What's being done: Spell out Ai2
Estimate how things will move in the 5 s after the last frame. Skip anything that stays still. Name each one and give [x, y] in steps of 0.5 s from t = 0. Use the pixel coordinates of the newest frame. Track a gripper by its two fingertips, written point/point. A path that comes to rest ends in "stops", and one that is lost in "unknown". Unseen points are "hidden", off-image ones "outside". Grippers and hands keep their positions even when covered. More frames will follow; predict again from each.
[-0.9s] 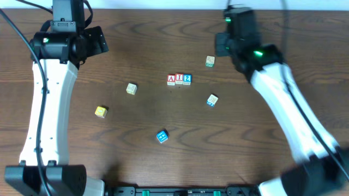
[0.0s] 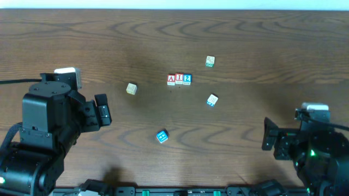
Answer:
robot's left gripper: [67, 100]/[104, 96] [67, 101]/[104, 96] [44, 123]/[83, 115] [80, 123]/[109, 120] [87, 125]/[114, 122] stops
robot's right gripper: [266, 118]/[304, 119] [266, 125]/[304, 126] [266, 125]/[304, 126] [266, 125]/[304, 126] [266, 125]/[304, 126] [266, 125]/[304, 126] [266, 125]/[304, 126] [269, 118]/[304, 123] [250, 126]/[279, 130] [245, 130]/[272, 133] [244, 130]/[272, 133]

